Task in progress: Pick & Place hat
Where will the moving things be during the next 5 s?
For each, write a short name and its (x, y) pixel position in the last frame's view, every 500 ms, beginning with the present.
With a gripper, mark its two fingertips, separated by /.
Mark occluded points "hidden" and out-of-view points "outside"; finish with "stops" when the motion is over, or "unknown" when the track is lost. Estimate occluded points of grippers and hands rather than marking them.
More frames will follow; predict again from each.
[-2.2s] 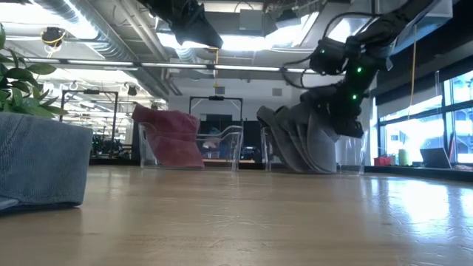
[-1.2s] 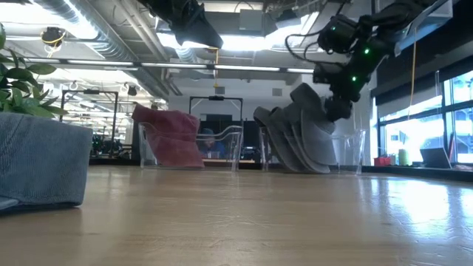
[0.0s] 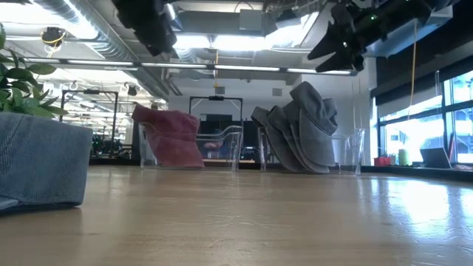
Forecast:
gray baseball cap: (26, 163) (26, 163) (26, 163) (26, 163) (26, 163) (26, 164) (25, 164) (24, 165) (67, 164) (110, 163) (172, 136)
robot's left gripper: (171, 50)/(170, 49) (141, 43)/(140, 42) (52, 86)/(49, 85) outside (9, 147)/outside outside outside outside outside (112, 129)/(112, 128) (214, 100)/(214, 100)
robot's right gripper: (308, 59)/(316, 70) (300, 65)/(309, 79) (298, 54)/(304, 70) (300, 53)/(304, 69) (297, 63)/(302, 76) (292, 71)/(298, 84) (292, 71)/(298, 84) (292, 72)/(298, 84) (292, 70)/(297, 83) (295, 54)/(296, 77) (285, 25)/(284, 52)

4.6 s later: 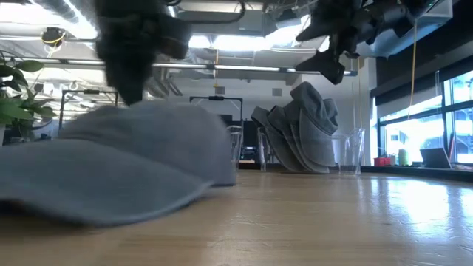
gray baseball cap: (118, 163) (186, 129) (253, 95) (272, 82) (277, 76) (276, 80) (315, 76) (321, 76) (323, 87) (321, 97) (326, 100)
gray baseball cap: (316, 123) (316, 123) (316, 123) (316, 123) (316, 123) (316, 123) (317, 126) (319, 134) stops
robot's left gripper: (136, 121)/(136, 121) (224, 95)/(224, 95) (246, 48)/(246, 48) (254, 33)/(254, 33) (257, 30)/(257, 30) (257, 29)/(258, 28) (228, 7)/(231, 6) outside outside outside outside
robot's right gripper: (296, 44)/(296, 70) (288, 19)/(285, 48) (290, 10)/(284, 34) (276, 6)/(273, 29) (272, 16)/(272, 21) (279, 23)/(279, 23) (304, 30)/(304, 30) (325, 40)/(325, 40) (332, 63)/(332, 62) (327, 74)/(326, 74) (336, 88)/(335, 88)

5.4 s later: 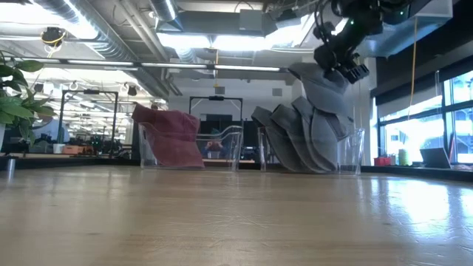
gray baseball cap: (324, 93) (326, 98) (333, 104) (331, 103) (330, 103) (331, 103) (331, 103) (331, 104) (331, 104) (331, 101) (332, 100)
robot's right gripper: (328, 70)/(328, 70) (330, 82)/(329, 82) (341, 103)/(340, 102) (340, 97)/(336, 91) (340, 96)/(339, 88) (336, 81)/(338, 74) (321, 49)/(326, 53) (317, 58)/(331, 68) (313, 85)/(326, 88) (320, 87)/(321, 87) (324, 79)/(324, 79)

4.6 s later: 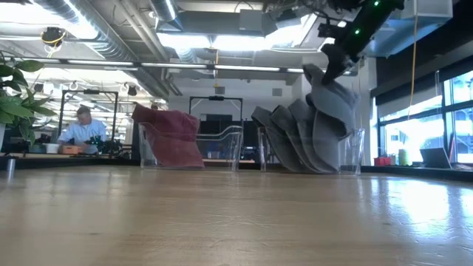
gray baseball cap: (331, 100) (333, 100) (334, 105) (340, 118) (348, 129) (352, 130) stops
gray baseball cap: (324, 136) (328, 136) (331, 137) (332, 137) stops
stack of gray caps: (290, 138) (292, 138) (297, 139) (300, 139) (305, 139) stops
clear plastic bin: (311, 151) (312, 151) (316, 151) (320, 151) (327, 151) stops
robot's left gripper: outside outside outside outside (222, 3)/(224, 1) (222, 3)/outside outside (146, 12)/(146, 5) (122, 7)/outside (117, 22)/(113, 14) (119, 35)/(114, 27)
robot's right gripper: (323, 84)/(323, 84) (325, 87)/(325, 87) (318, 87)/(318, 87) (330, 105)/(330, 105) (345, 129)/(345, 129) (335, 113)/(338, 110) (326, 62)/(330, 66) (390, 8)/(377, 28) (396, 18)/(380, 39) (404, 23)/(387, 42) (401, 27)/(385, 45)

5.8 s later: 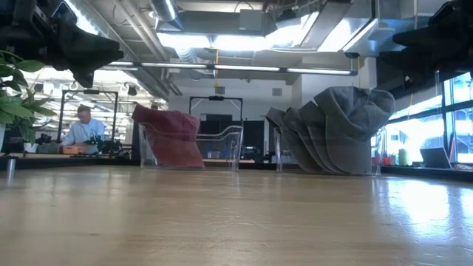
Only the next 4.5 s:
robot's right gripper: (393, 36)/(380, 52) (392, 45)/(379, 59) (386, 52)/(376, 61) stops

